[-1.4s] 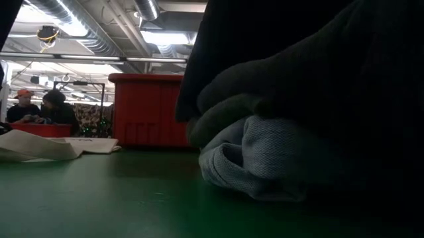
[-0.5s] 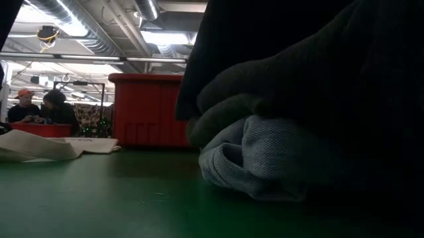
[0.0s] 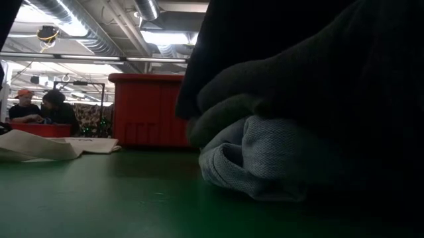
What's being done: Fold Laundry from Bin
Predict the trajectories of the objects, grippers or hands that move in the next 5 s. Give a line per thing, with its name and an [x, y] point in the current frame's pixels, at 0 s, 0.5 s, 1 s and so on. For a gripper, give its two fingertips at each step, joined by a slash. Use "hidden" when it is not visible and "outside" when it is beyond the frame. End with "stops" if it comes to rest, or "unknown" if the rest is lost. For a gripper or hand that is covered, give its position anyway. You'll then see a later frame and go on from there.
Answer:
light blue denim garment: [282, 157] [282, 158] [282, 158] [282, 159] [282, 159] [282, 159] [282, 159] [286, 159] [293, 161] stops
olive green garment: [255, 119] [255, 119] [255, 119] [255, 119] [255, 119] [255, 119] [255, 119] [260, 117] [265, 116] stops
dark grey garment: [321, 88] [321, 87] [321, 86] [321, 85] [322, 85] [324, 86] [325, 88] [328, 89] [331, 91] stops
dark navy garment: [268, 38] [271, 35] [273, 33] [275, 30] [279, 30] [283, 30] [288, 32] [295, 33] [298, 35] stops

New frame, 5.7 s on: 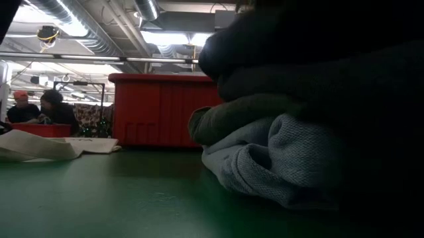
olive green garment: [266, 117] [270, 126] [270, 125] [269, 123] [267, 123] [265, 123] [265, 123] [265, 123] [266, 122] [268, 119] [271, 116]
dark grey garment: [333, 97] [335, 112] [334, 110] [333, 108] [331, 107] [328, 106] [328, 106] [328, 106] [328, 105] [331, 101] [334, 97]
dark navy garment: [305, 42] [311, 63] [311, 59] [311, 56] [307, 53] [301, 52] [301, 52] [301, 52] [302, 50] [304, 42] [307, 35]
left gripper: [268, 33]/[278, 33] [262, 61]/[278, 59] [260, 53]/[278, 50] [259, 45]/[278, 41] [251, 47]/[269, 44] [242, 53]/[258, 50] [244, 47]/[261, 44] [239, 56]/[256, 53] [230, 76]/[246, 72] [235, 73]/[250, 70] [240, 70]/[254, 67]

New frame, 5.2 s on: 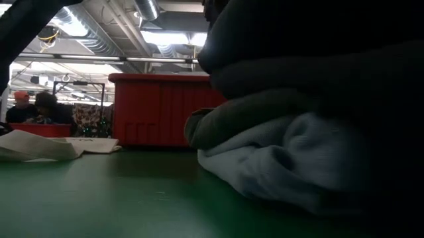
light blue denim garment: [301, 162] [270, 158] [245, 155] [245, 155] [252, 157] [289, 164] [325, 170] [354, 176] stops
olive green garment: [272, 115] [251, 122] [235, 128] [235, 128] [241, 127] [268, 123] [296, 119] [318, 115] stops
dark grey garment: [335, 96] [327, 116] [321, 132] [321, 132] [322, 129] [323, 113] [324, 97] [325, 85] stops
dark navy garment: [308, 32] [295, 39] [285, 45] [285, 45] [287, 45] [297, 48] [307, 50] [315, 52] stops
left gripper: [242, 69]/[255, 66] outside outside outside outside outside outside [237, 99]/[253, 95] [245, 80]/[259, 77] [246, 66]/[259, 63] [242, 54]/[256, 51]

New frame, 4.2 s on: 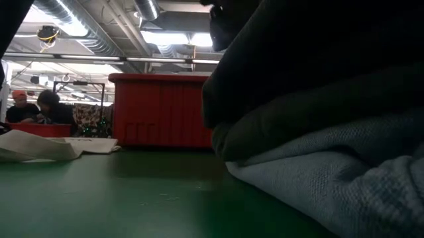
left gripper: [248, 73]/[262, 69] [245, 61]/[258, 58] [241, 50]/[254, 47] [240, 33]/[253, 30] outside outside [196, 19]/[201, 18] [195, 22]/[200, 21] [194, 25]/[199, 23] stops

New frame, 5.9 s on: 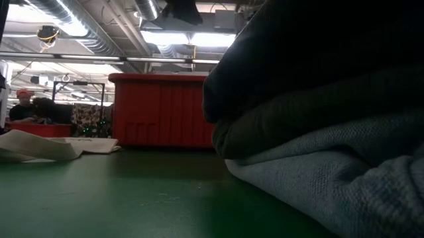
tan shorts: hidden hidden hidden hidden hidden [207, 65] [219, 44] [224, 40] stops
left gripper: [197, 25]/[203, 22] [197, 25]/[203, 22] [197, 25]/[203, 22] [196, 22]/[202, 20] [193, 16]/[199, 13] [190, 11]/[196, 7] outside [155, 14]/[162, 10] [166, 45]/[174, 40] [179, 58]/[187, 53] [192, 58]/[199, 53]

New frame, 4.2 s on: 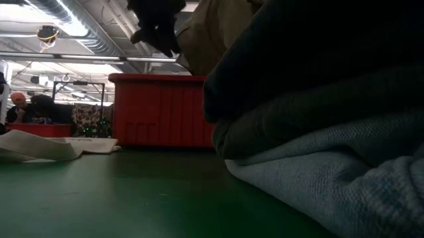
tan shorts: [225, 40] [226, 40] [227, 40] [228, 38] [224, 29] [212, 14] [209, 25] [193, 44] [171, 72] [149, 102] [145, 113]
left gripper: [170, 58]/[180, 53] [184, 58]/[192, 53] [198, 58]/[204, 53] [208, 54]/[213, 49] [206, 36]/[210, 32] outside outside outside outside [104, 70]/[108, 69] [108, 76]/[112, 75]

